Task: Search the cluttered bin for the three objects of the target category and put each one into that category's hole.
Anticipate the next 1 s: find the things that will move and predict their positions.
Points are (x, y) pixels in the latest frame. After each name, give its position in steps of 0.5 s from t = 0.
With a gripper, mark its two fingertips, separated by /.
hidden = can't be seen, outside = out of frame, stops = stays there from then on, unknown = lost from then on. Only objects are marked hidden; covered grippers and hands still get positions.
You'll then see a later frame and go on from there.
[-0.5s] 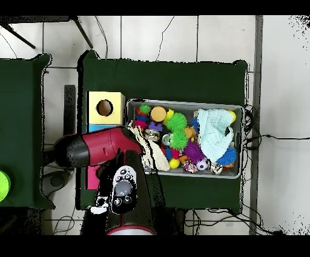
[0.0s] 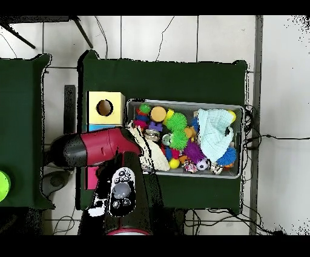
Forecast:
gripper: (103, 143)/(111, 137) (95, 138)/(104, 133) (94, 135)/(103, 130)

